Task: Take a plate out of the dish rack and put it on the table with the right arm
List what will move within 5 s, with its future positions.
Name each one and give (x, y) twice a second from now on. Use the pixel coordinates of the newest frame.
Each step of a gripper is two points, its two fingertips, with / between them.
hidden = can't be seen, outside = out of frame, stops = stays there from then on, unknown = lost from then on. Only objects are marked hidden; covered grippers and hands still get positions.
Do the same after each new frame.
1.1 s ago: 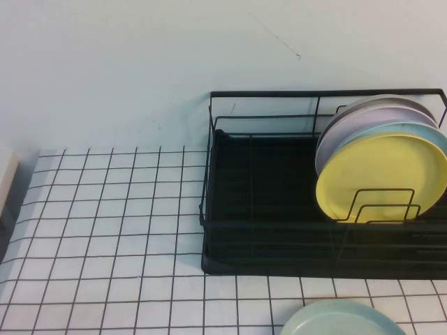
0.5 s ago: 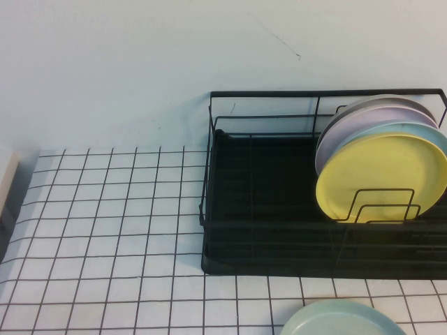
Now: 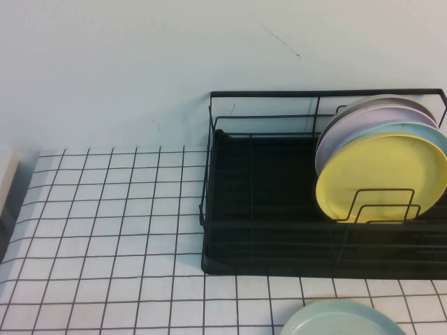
yellow plate: (383, 179) (383, 179) (383, 179) (383, 179) (383, 178) (383, 178) (403, 147) (429, 108) (405, 184) (369, 289) (352, 332)
right gripper: outside outside outside outside outside (424, 168)/(430, 135) outside outside outside (410, 334)/(419, 334) outside

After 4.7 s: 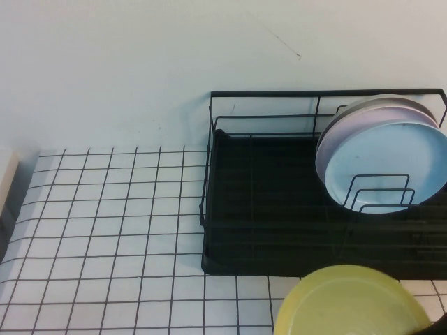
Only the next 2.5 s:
yellow plate: (354, 331) (351, 332) (347, 334) stops

